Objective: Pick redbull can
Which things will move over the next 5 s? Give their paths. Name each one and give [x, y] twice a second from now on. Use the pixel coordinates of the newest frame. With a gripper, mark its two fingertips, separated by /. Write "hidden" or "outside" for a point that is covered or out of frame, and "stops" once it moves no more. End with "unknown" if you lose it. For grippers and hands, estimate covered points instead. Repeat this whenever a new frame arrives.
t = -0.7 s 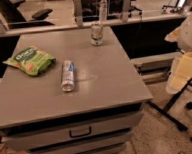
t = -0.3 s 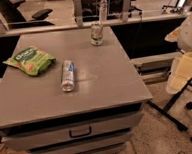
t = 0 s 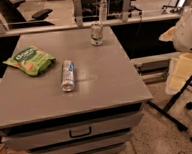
robot gripper: [160, 39]/[170, 93] [128, 43]/[157, 93] [116, 45]/[152, 92] [111, 43]/[149, 89] [94, 44]/[140, 82] [69, 51]/[120, 75] [52, 57]/[105, 69] [41, 61]/[94, 66] [41, 67]/[92, 68] [46, 73]/[92, 72] [55, 76]/[84, 76]

